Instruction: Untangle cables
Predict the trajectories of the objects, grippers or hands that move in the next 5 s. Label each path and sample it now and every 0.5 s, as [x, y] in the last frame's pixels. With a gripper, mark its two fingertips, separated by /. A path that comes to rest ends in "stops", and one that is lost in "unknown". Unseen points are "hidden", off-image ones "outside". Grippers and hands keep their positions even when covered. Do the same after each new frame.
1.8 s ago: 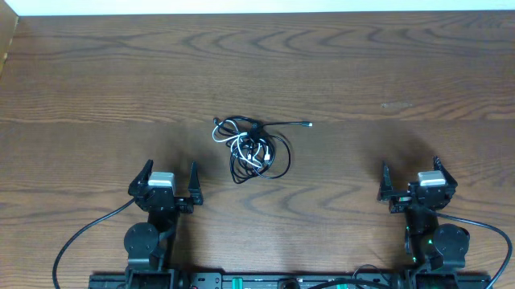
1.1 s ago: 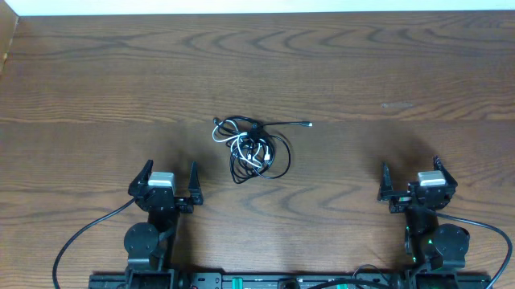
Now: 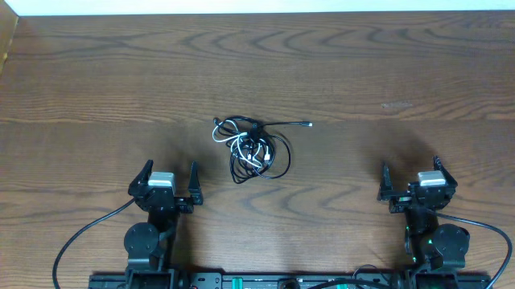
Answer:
robot's left gripper: [153, 162]/[194, 164] [153, 162]/[194, 164] [153, 162]/[194, 164] [153, 162]/[194, 164] [153, 162]/[194, 164] [153, 162]/[194, 164] [153, 162]/[194, 164] [153, 162]/[194, 164] [152, 161]/[193, 163] [126, 151]/[174, 151] [106, 134]/[162, 137]
robot's right gripper: [383, 163]/[430, 158] [383, 163]/[430, 158] [383, 163]/[430, 158] [383, 163]/[430, 158] [383, 163]/[430, 158] [383, 163]/[430, 158] [383, 163]/[430, 158] [383, 163]/[430, 158] [385, 163]/[431, 159] [381, 169]/[424, 165] [380, 170]/[423, 167]

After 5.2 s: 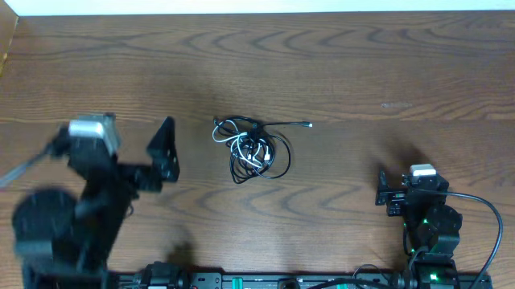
robot's left gripper: [117, 111]/[172, 116] [165, 84]/[208, 90] [202, 133]/[204, 133] [196, 161]/[223, 156] [204, 169]/[232, 165] [212, 165]/[240, 163] [212, 164]/[240, 161] [215, 157]/[242, 154] [215, 157]/[241, 154] [219, 154]/[239, 152] [221, 151]/[239, 149]
robot's right gripper: [380, 170]/[423, 167] [384, 166]/[428, 163] [386, 164]/[432, 161] [386, 164]/[432, 161] [386, 164]/[432, 161] [362, 170]/[396, 162] [347, 178]/[371, 165] [354, 155]/[375, 135] [344, 151]/[360, 147] [356, 138]/[386, 144] [373, 134]/[373, 134]

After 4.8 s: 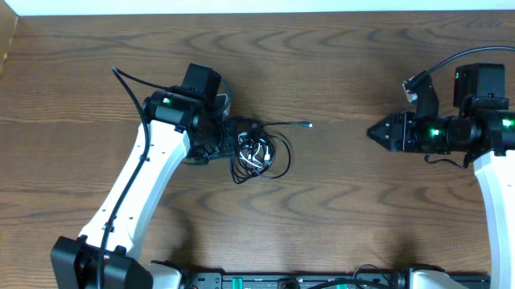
black cable: [255, 148] [255, 148] [255, 148] [255, 148] [257, 146] [277, 158] [305, 188] [311, 195] stops
white cable: [242, 144] [242, 144] [242, 144] [245, 147] [246, 149] [268, 165] [296, 192] [303, 198] stops
robot's left gripper: [221, 151]/[239, 150] [221, 155]/[241, 153] [225, 148]/[244, 146] [225, 159]/[243, 158] [237, 158]/[239, 158] [262, 169]/[263, 170] [289, 191]/[289, 192] [296, 197]/[297, 198] [298, 200]/[299, 201] [297, 197]/[298, 198] [295, 195]/[296, 196]
robot's right gripper: [370, 132]/[380, 133] [356, 138]/[381, 140] [342, 153]/[367, 158] [326, 164]/[350, 171] [320, 167]/[336, 171] [331, 159]/[331, 159] [328, 159]/[338, 162] [326, 164]/[336, 168] [324, 171]/[332, 175] [320, 178]/[325, 180] [317, 164]/[333, 171]

